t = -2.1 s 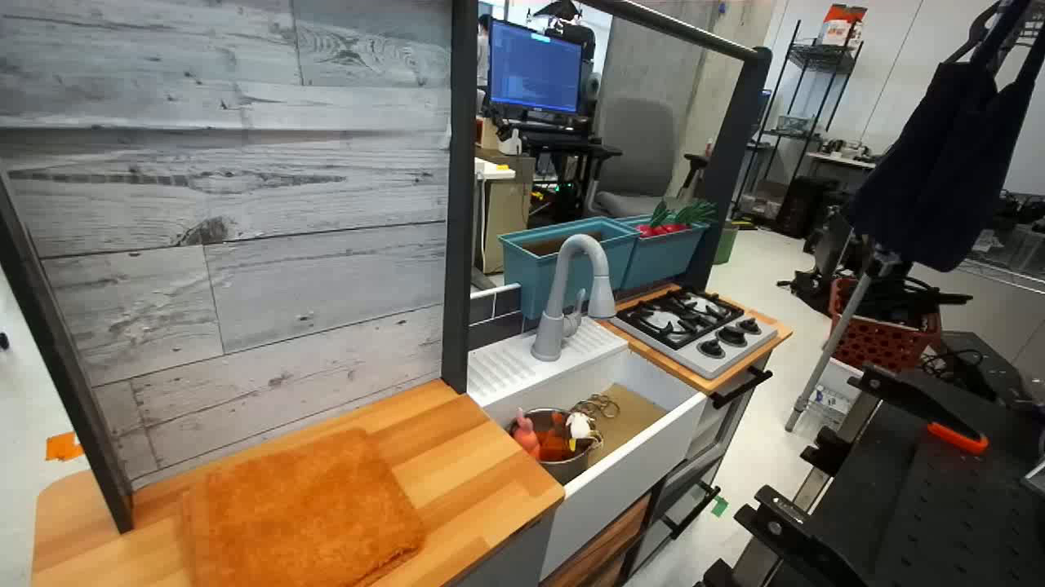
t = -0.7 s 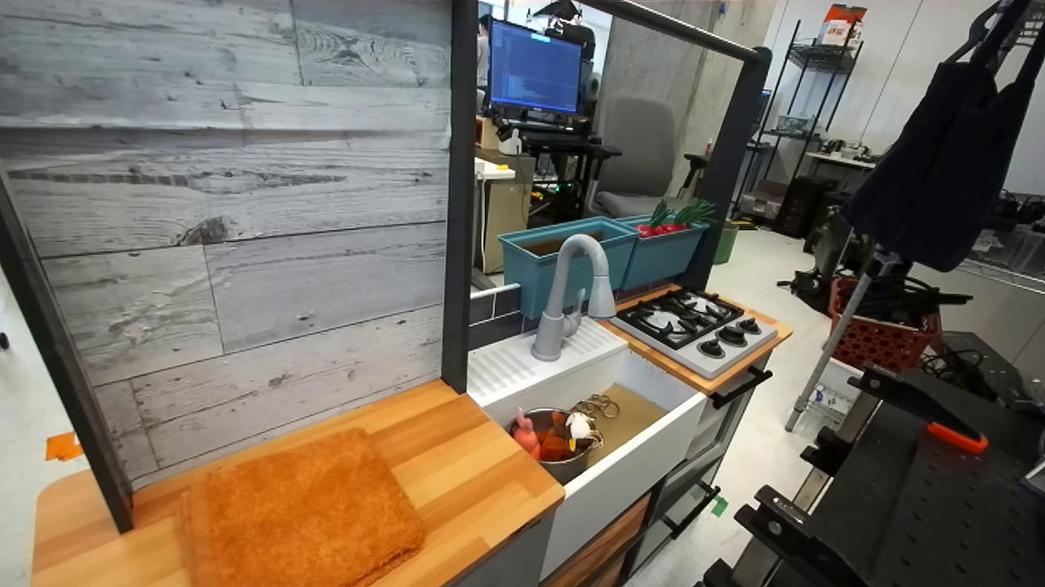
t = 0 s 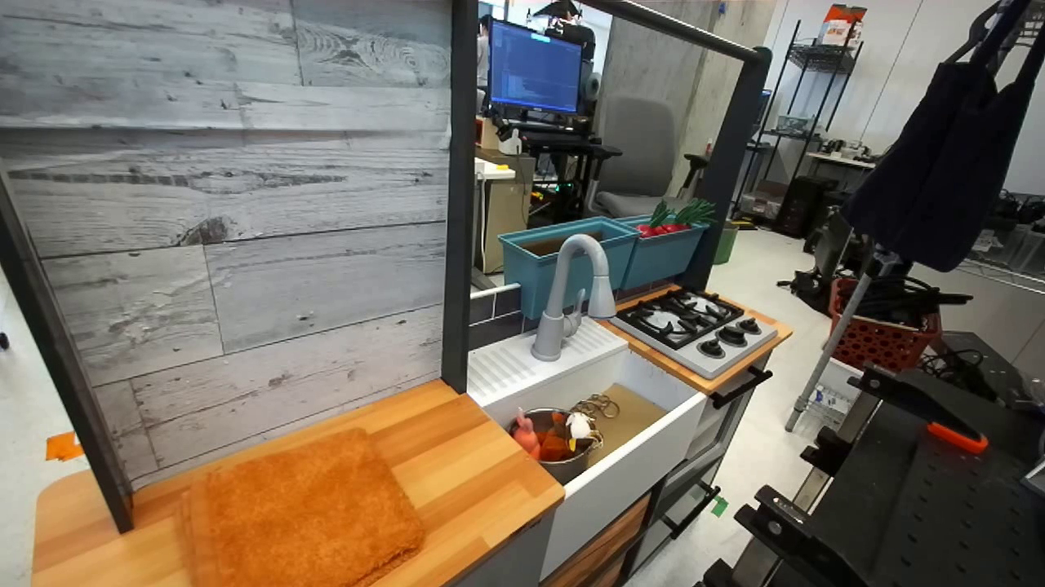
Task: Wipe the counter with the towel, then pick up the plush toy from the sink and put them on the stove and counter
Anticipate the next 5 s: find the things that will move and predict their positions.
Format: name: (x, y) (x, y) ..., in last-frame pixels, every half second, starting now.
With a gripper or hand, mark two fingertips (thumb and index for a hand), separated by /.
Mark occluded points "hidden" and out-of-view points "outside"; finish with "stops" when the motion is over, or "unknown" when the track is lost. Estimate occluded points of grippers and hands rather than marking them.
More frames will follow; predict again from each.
human hand: outside (973, 380)/(958, 388) (995, 333)/(976, 339) outside outside outside (1030, 296)/(1004, 314) (1012, 312)/(985, 316) (994, 328)/(965, 318) (1009, 339)/(982, 333) (990, 344)/(960, 338)
gripper: outside outside (916, 92)/(836, 60) (847, 120)/(761, 100) (817, 160)/(777, 143) (773, 197)/(741, 191) (681, 203)/(626, 201) (514, 321)/(436, 364) (407, 417)/(310, 458) (408, 415)/(316, 450) (412, 470)/(324, 515)

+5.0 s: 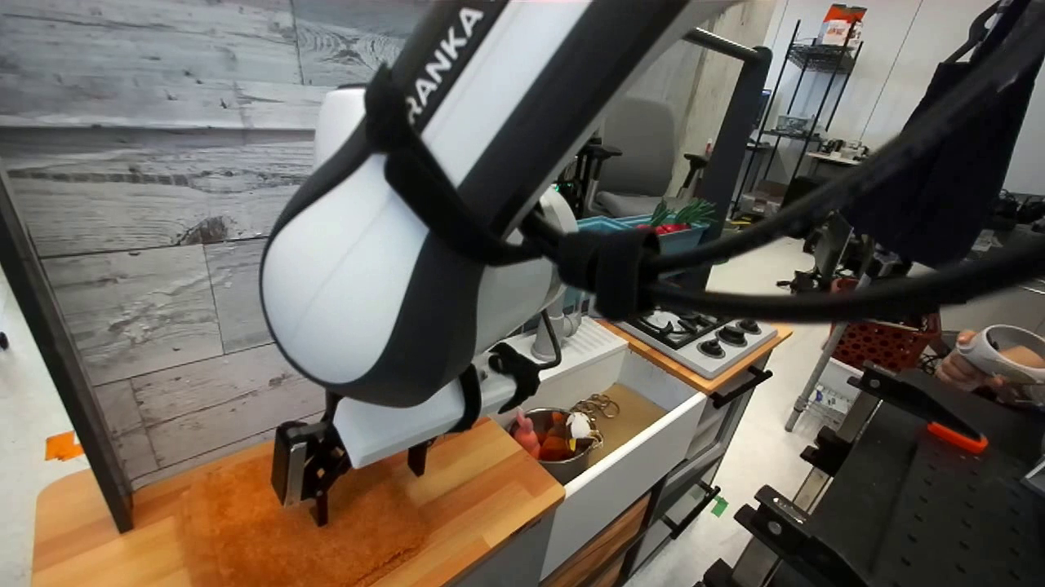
orange towel: (299, 517) (299, 517) (335, 507) (374, 496) (392, 483) (405, 469) (418, 455) (387, 466) (350, 480) (313, 495) (286, 533)
human hand: (990, 344)/(960, 338) (959, 367)/(933, 368) outside outside outside outside (952, 359)/(923, 354) (948, 364)/(919, 359) (944, 370)/(915, 365) (939, 376)/(911, 371) outside
gripper: (412, 470)/(324, 515) (351, 456)/(250, 505) (372, 496)/(281, 551) (412, 467)/(332, 509) (511, 454)/(444, 480) (437, 544)/outside (462, 423)/(390, 450) (456, 447)/(382, 476) (326, 525)/outside (377, 440)/(293, 479) (440, 450)/(367, 491)

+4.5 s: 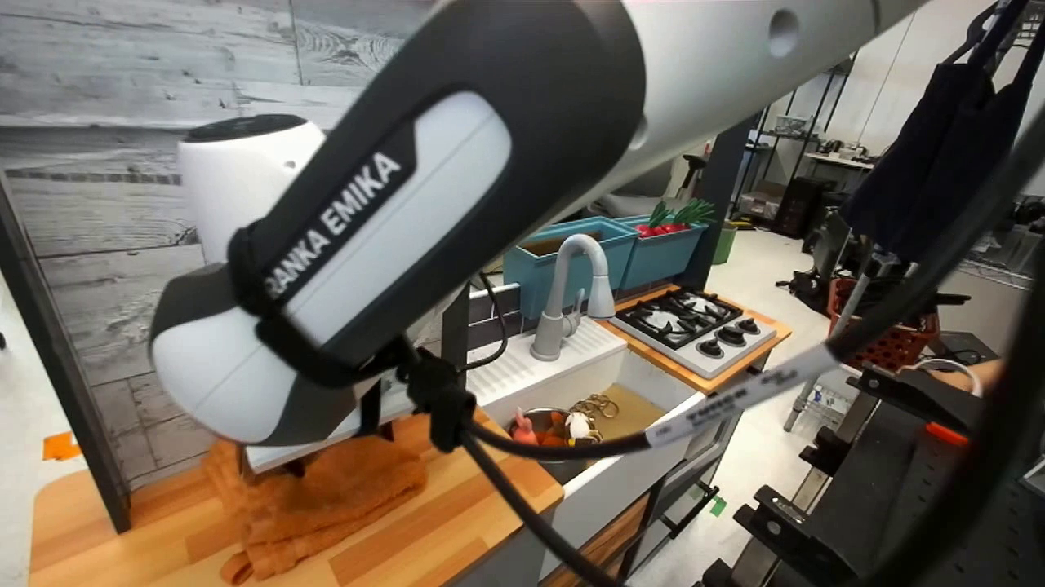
orange towel: (310, 496) (284, 536) (262, 575) (329, 536) (438, 499) (426, 502) (368, 518) (360, 521) stops
human hand: (939, 377)/(911, 372) outside outside (1011, 348)/(979, 345) (1035, 346)/(1007, 342) (1030, 324)/(1004, 321) (1017, 291)/(990, 289) outside outside outside outside
gripper: (384, 436)/(302, 473) (439, 453)/(366, 496) (350, 552)/outside (384, 496)/(296, 558) (509, 439)/(445, 479) (468, 484)/(390, 533) (412, 447)/(325, 489) (491, 387)/(414, 424) (544, 351)/(472, 381) (564, 375)/(499, 406) (602, 391)/(543, 415)

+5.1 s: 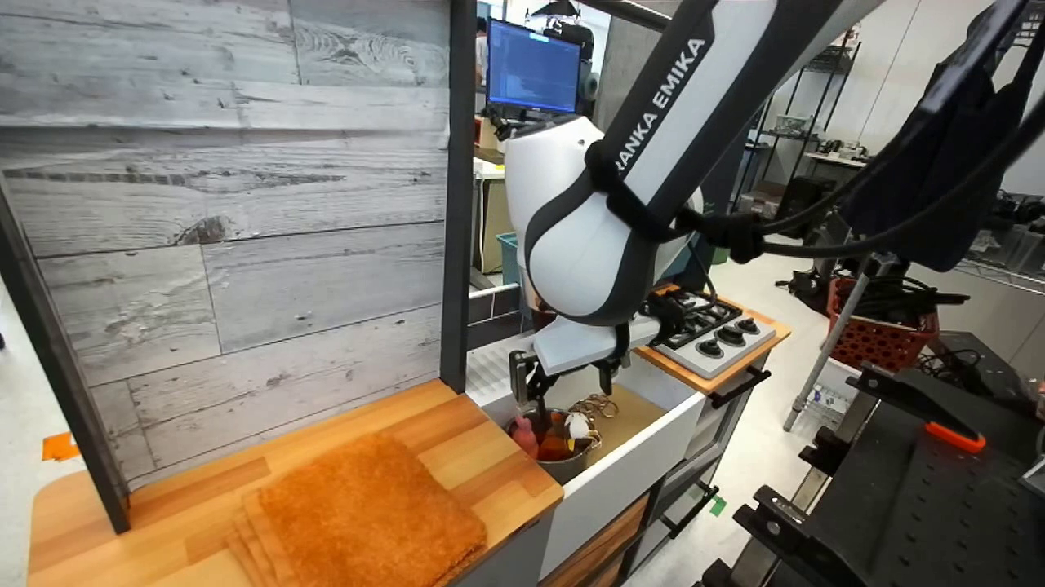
brown and white plush toy: (573, 429) (567, 430) (561, 431) (552, 431) (512, 411) (471, 391) (440, 393) (438, 434) stops
human hand: outside outside outside outside outside outside (1043, 357)/(1037, 357) outside outside outside (1034, 401)/(1007, 403)
gripper: (604, 391)/(545, 414) (601, 405)/(544, 422) (577, 422)/(532, 434) (560, 432)/(547, 435) (505, 379)/(500, 380) (449, 345)/(443, 345) (447, 376)/(418, 380) (483, 339)/(418, 350) (565, 369)/(501, 387) (591, 392)/(532, 410) (583, 392)/(525, 410)

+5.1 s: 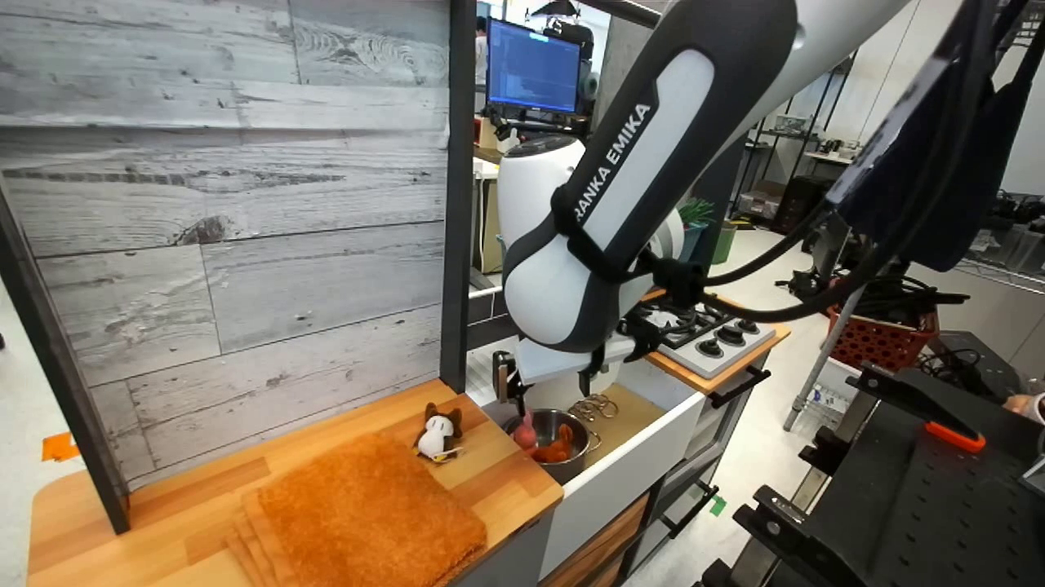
pink plush toy: (524, 437) (524, 436) (524, 436) (530, 419) (564, 331) (615, 224) (671, 167) (686, 227) (681, 268) (668, 289) (660, 302)
gripper: (582, 392)/(524, 410) (566, 411)/(524, 426) (541, 423)/(531, 426) (524, 399)/(522, 399) (573, 314)/(572, 314) (631, 180)/(630, 180) (691, 134)/(689, 134) (705, 217)/(703, 216) (692, 255)/(691, 254) (681, 269)/(670, 260) (670, 263)/(637, 240)

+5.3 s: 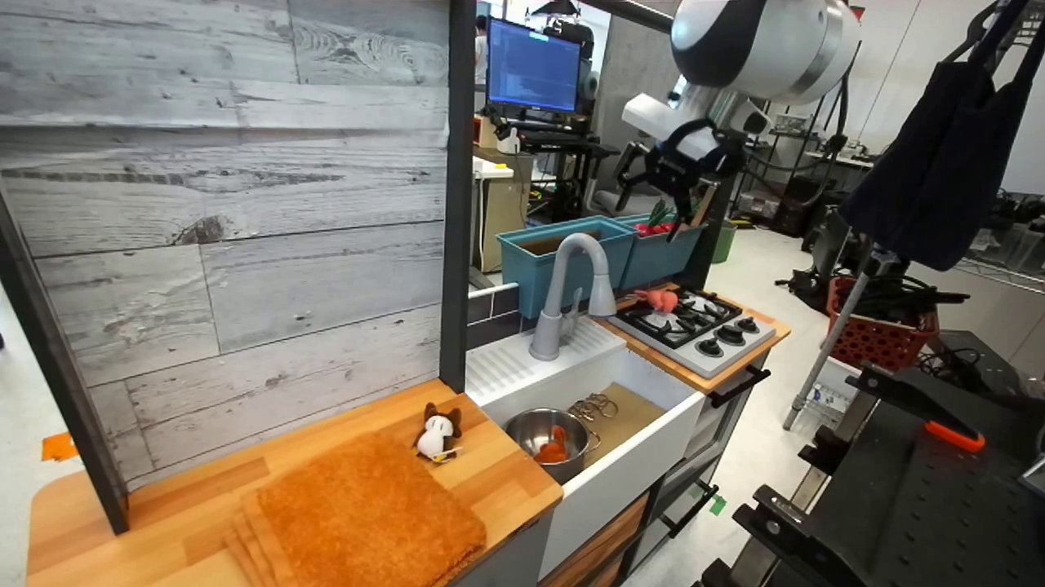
gripper: (668, 240)/(621, 212) (688, 177)/(616, 153) (660, 201)/(582, 180) (705, 222)/(638, 215) (725, 235)/(669, 247) (684, 256)/(626, 269) (623, 329)/(566, 350) (618, 327)/(561, 347) (616, 385)/(559, 408) (588, 432)/(535, 457) (583, 428)/(531, 454)

